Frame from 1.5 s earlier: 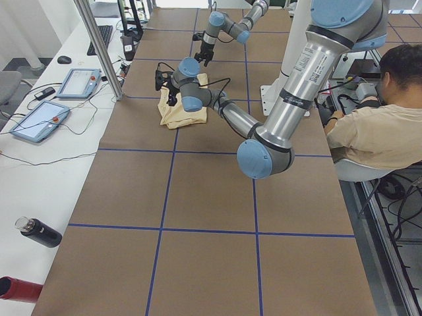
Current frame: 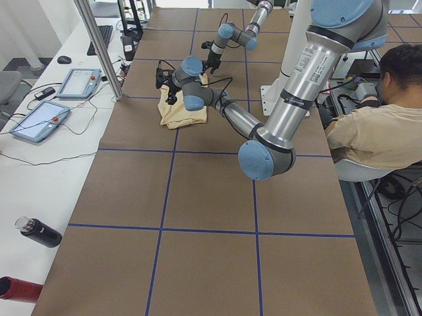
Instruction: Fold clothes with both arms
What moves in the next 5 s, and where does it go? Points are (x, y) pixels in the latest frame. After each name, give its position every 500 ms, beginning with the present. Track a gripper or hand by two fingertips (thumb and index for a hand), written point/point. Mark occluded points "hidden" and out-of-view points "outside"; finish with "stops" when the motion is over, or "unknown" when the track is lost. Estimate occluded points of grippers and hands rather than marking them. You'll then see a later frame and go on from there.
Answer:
pale yellow garment: (185, 101) (185, 101) (196, 97) (207, 94) (217, 91) stops
hand on the left: (340, 118)/(336, 117) (338, 116)/(332, 111) (341, 112)/(338, 107) (345, 109)/(345, 104) (349, 107)/(350, 102) (348, 109)/(348, 104) (347, 110)/(345, 106) (346, 112)/(343, 108) (344, 113)/(340, 109) stops
robot's left gripper: (167, 101)/(167, 85) (167, 101)/(167, 84) (167, 100)/(168, 83) (171, 90)/(172, 72) (179, 89)/(178, 72) (190, 96)/(188, 79) (201, 102)/(198, 87) (207, 105)/(204, 92) (213, 113)/(210, 101) (214, 117)/(212, 107) (214, 117)/(212, 108)
robot's right gripper: (202, 76)/(211, 74) (204, 77)/(208, 76) (206, 75)/(207, 75) (226, 69)/(226, 69) (253, 75)/(254, 74) (242, 66)/(249, 64) (225, 60)/(234, 60) (210, 57)/(219, 56) (202, 52)/(211, 51) stops

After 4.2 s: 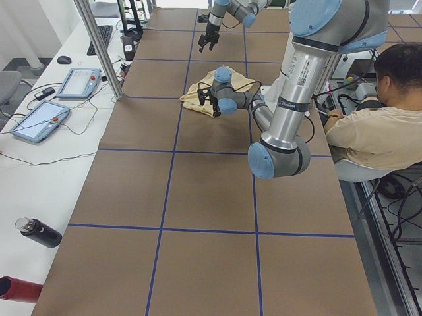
pale yellow garment: (217, 91) (217, 91) (217, 91) (217, 91) (217, 91) (217, 91) (213, 93) (206, 98) (199, 103) stops
hand on the right: outside outside (351, 114)/(347, 111) (351, 114)/(347, 111) (351, 114)/(347, 111) (351, 114)/(347, 111) (352, 113)/(348, 110) (352, 111)/(348, 108) (353, 110)/(348, 106) (360, 102)/(356, 97) (369, 94)/(366, 85)
robot's left gripper: (214, 115)/(212, 105) (214, 117)/(212, 107) (214, 117)/(212, 108) (214, 117)/(212, 109) (214, 117)/(212, 110) (213, 114)/(213, 114) (206, 113)/(206, 112) (179, 110)/(179, 109) (159, 106)/(160, 102) (160, 107)/(161, 99) (162, 109)/(163, 100)
robot's right gripper: (201, 52)/(210, 51) (201, 53)/(210, 51) (200, 54)/(210, 52) (200, 54)/(210, 52) (200, 55)/(210, 53) (200, 55)/(210, 53) (201, 55)/(210, 53) (201, 55)/(210, 53) (202, 57)/(211, 55) (214, 70)/(224, 68) (225, 82)/(235, 82)

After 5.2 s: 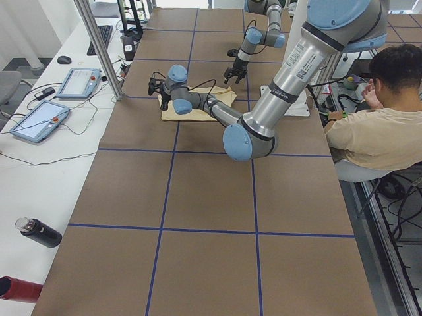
hand on the right: (373, 90)/(371, 81) (374, 91)/(371, 83) (374, 91)/(371, 84) (373, 91)/(370, 83) (373, 91)/(369, 82) (373, 92)/(369, 85) (373, 94)/(369, 88) (374, 95)/(370, 90) (376, 93)/(372, 87) (378, 91)/(375, 85) (378, 92)/(375, 86)
robot's left gripper: (162, 109)/(163, 100) (162, 109)/(163, 100) (162, 108)/(163, 99) (163, 109)/(164, 100) (164, 108)/(165, 99) (176, 108)/(175, 98) (206, 108)/(203, 97) (225, 112)/(220, 101) (231, 115)/(225, 104) (235, 118)/(229, 109) (239, 120)/(233, 112)
robot's right gripper: (225, 85)/(236, 86) (225, 89)/(236, 89) (226, 90)/(236, 90) (228, 92)/(232, 92) (229, 90)/(230, 90) (231, 87)/(231, 87) (235, 88)/(236, 88) stops

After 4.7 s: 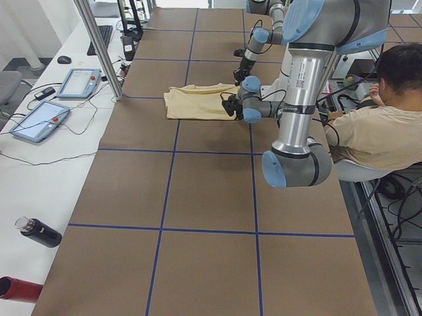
hand on the right: (378, 91)/(376, 84) (378, 92)/(375, 86) (377, 94)/(374, 88) (376, 95)/(373, 90) (376, 97)/(371, 93) outside outside outside outside outside outside
robot's left gripper: (236, 119)/(231, 111) (239, 120)/(234, 112) (238, 117)/(236, 115) (243, 109)/(243, 108) (247, 92)/(247, 91) (218, 95)/(218, 95) (198, 101)/(198, 101) (182, 111)/(182, 110) (170, 120)/(168, 110) (159, 121)/(160, 105) (130, 141)/(139, 126)
robot's right gripper: (236, 86)/(237, 86) (236, 86)/(236, 86) (236, 86)/(236, 86) (238, 83)/(238, 83) (241, 71)/(242, 71) (215, 68)/(216, 68) (198, 76)/(199, 76) (179, 84)/(180, 83) (161, 78)/(170, 76) (157, 61)/(167, 57) (159, 30)/(165, 25)

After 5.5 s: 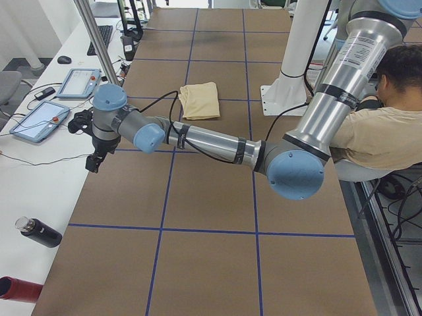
robot's left gripper: (94, 171)/(110, 154) (100, 174)/(116, 155) (117, 178)/(132, 159) (125, 173)/(141, 156) (129, 170)/(145, 154) (136, 180)/(148, 161) (146, 184)/(157, 163) (145, 176)/(157, 156) (146, 174)/(158, 154) (144, 171)/(157, 151) (142, 167)/(156, 147)
robot's right gripper: (169, 5)/outside outside (182, 9)/(182, 4) (193, 13)/(192, 8) (197, 19)/(196, 14) (196, 16)/(195, 12) (199, 10)/(197, 6) (204, 9)/(202, 4) (205, 9)/(203, 4) (204, 9)/(202, 5) (202, 7)/(198, 3)

